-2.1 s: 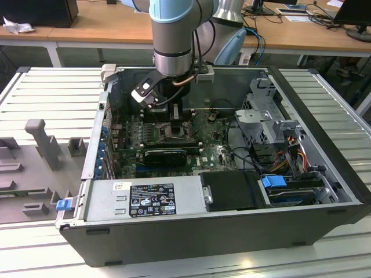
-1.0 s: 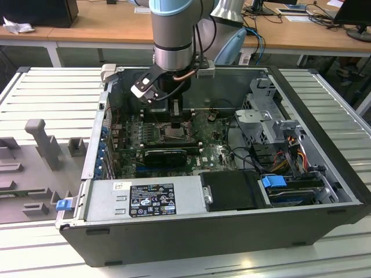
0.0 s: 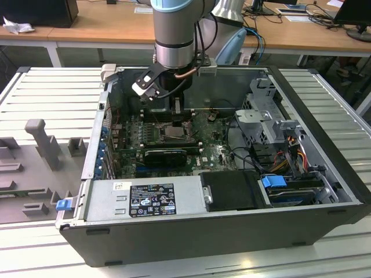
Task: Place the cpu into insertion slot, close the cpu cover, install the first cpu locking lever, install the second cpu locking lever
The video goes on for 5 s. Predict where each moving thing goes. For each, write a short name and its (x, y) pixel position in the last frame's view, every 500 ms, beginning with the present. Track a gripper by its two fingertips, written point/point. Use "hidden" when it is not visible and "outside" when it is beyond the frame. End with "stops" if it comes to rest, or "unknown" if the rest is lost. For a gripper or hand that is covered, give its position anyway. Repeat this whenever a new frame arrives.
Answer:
gripper: (177, 126)/(177, 126) (177, 126)/(177, 126) (177, 125)/(177, 125) (177, 125)/(177, 125) (177, 125)/(177, 125) (177, 124)/(177, 124) (177, 124)/(177, 124) (177, 122)/(177, 122) (178, 121)/(178, 121) (180, 121)/(180, 121) (180, 117)/(180, 117)

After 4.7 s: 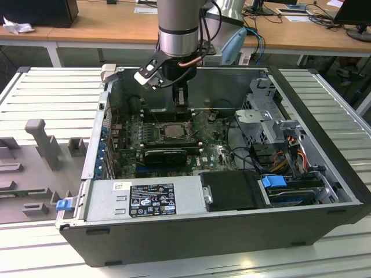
gripper: (180, 120)/(180, 120) (181, 117)/(181, 117) (189, 117)/(189, 116) (191, 117)/(191, 117) (194, 115)/(194, 115) (204, 115)/(204, 115) (208, 116)/(208, 115) (210, 116)/(210, 116) (213, 119)/(213, 118) (211, 121)/(211, 120) (209, 121)/(209, 121)

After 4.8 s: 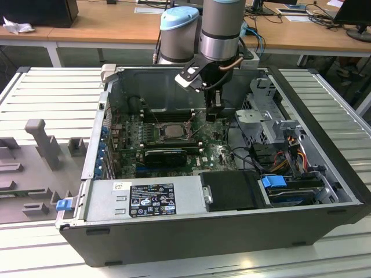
gripper: (209, 121)/(209, 121) (208, 121)/(208, 121) (206, 121)/(206, 121) (205, 121)/(205, 121) (204, 121)/(204, 121) (204, 121)/(204, 121) (203, 121)/(203, 121) (203, 121)/(202, 121) stops

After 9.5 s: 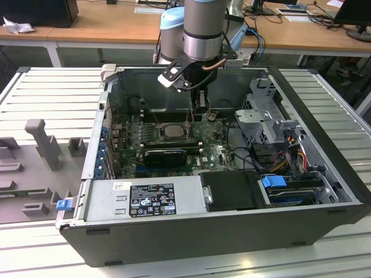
metal CPU socket cover: (188, 120) (185, 123) (182, 125) (179, 128) (176, 130) stops
gripper: (197, 121)/(197, 121) (196, 121)/(196, 121) (193, 121)/(193, 121) (191, 122)/(191, 122) (187, 125)/(187, 125) (181, 127)/(181, 127) (179, 127)/(179, 127) (178, 127)/(178, 127) (178, 126)/(178, 126) (178, 120)/(178, 120) (179, 116)/(179, 116)

